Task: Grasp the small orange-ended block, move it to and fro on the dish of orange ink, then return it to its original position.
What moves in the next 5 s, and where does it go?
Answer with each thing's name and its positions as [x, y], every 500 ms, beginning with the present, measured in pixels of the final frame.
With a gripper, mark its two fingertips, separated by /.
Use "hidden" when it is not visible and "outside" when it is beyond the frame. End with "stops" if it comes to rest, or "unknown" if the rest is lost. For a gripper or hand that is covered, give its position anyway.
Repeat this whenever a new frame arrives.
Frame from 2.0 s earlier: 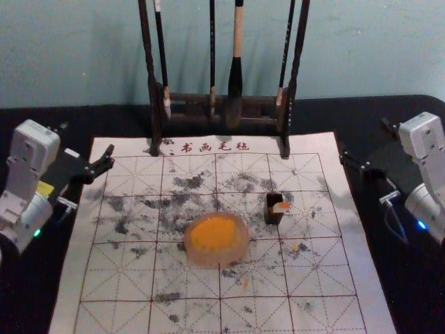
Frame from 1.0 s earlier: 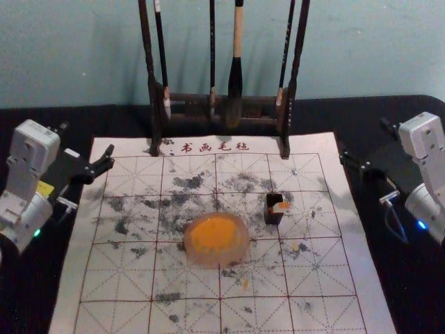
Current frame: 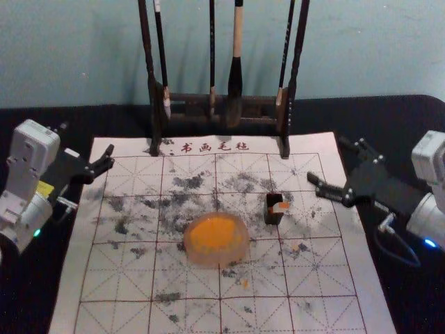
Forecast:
small orange ink block: [277, 210] [277, 210] [277, 210] [277, 210] [277, 210] [277, 210] [277, 210] [277, 208] [278, 205] [283, 190] [259, 179]
robot's right gripper: [311, 170]/[342, 137] [288, 222]/[302, 176] [277, 226]/[285, 179] [272, 224]/[279, 180] [270, 225]/[277, 182] [270, 224]/[277, 182] [271, 215]/[275, 190] [274, 206]/[275, 199] [274, 203]/[275, 196] [280, 185]/[281, 178] [258, 172]/[259, 165]

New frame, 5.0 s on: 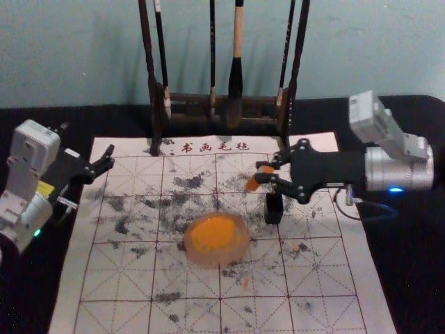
small orange ink block: [259, 179] [220, 202] [220, 214] [222, 219] [219, 216] [221, 216] [224, 218] [228, 222] [225, 228] [217, 226] [209, 225]
robot's right gripper: [258, 172]/[259, 165] [217, 196]/[216, 189] [214, 210]/[213, 203] [216, 215]/[215, 208] [214, 211]/[212, 204] [212, 212]/[211, 205] [216, 213]/[215, 206] [222, 217]/[220, 210] [223, 229]/[221, 222] [212, 233]/[210, 226] [200, 225]/[199, 218]

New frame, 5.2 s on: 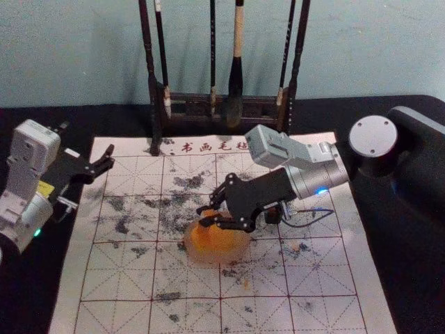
small orange ink block: [206, 224] [212, 217] [221, 218] [226, 223] [225, 230] [218, 231] [211, 226] [210, 222] [217, 221] [221, 221] [228, 223]
robot's right gripper: [199, 220]/[198, 213] [206, 213]/[204, 205] [215, 212]/[214, 205] [221, 218]/[219, 211] [220, 227]/[219, 220] [209, 231]/[207, 224] [199, 226]/[197, 219] [203, 217]/[201, 210] [211, 216]/[210, 209] [215, 216]/[213, 209] [222, 219]/[220, 212]

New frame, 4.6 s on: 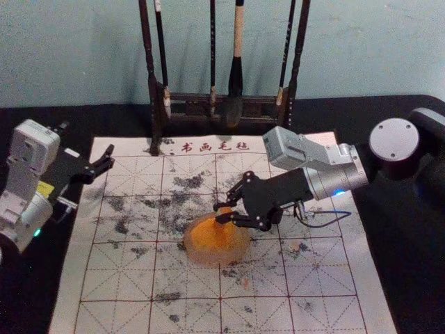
small orange ink block: [222, 221] [229, 223] [224, 229] [219, 235] [207, 231] [210, 221] [218, 219] [219, 220] [220, 208] [243, 192] [275, 189]
robot's right gripper: [216, 217]/[215, 209] [223, 220]/[222, 213] [225, 228]/[223, 221] [214, 234]/[212, 227] [201, 228]/[199, 220] [204, 217]/[203, 210] [212, 215]/[210, 208] [213, 216]/[212, 209] [215, 204]/[214, 196] [232, 187]/[231, 179] [270, 187]/[269, 178]

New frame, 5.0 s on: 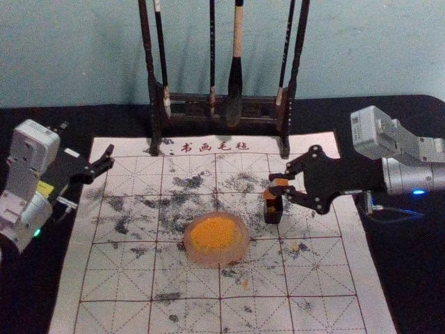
small orange ink block: [275, 189] [285, 193] [282, 192] [279, 195] [277, 200] [276, 202] [277, 207] stops
robot's right gripper: [270, 187]/[269, 178] [280, 191]/[280, 183] [276, 189]/[277, 182] [273, 191]/[273, 184] [272, 198]/[272, 191] [271, 199]/[271, 192] [270, 202]/[270, 189] [268, 212]/[270, 179] [262, 191]/[270, 146] [290, 147]/[324, 121] [299, 158]/[336, 139]

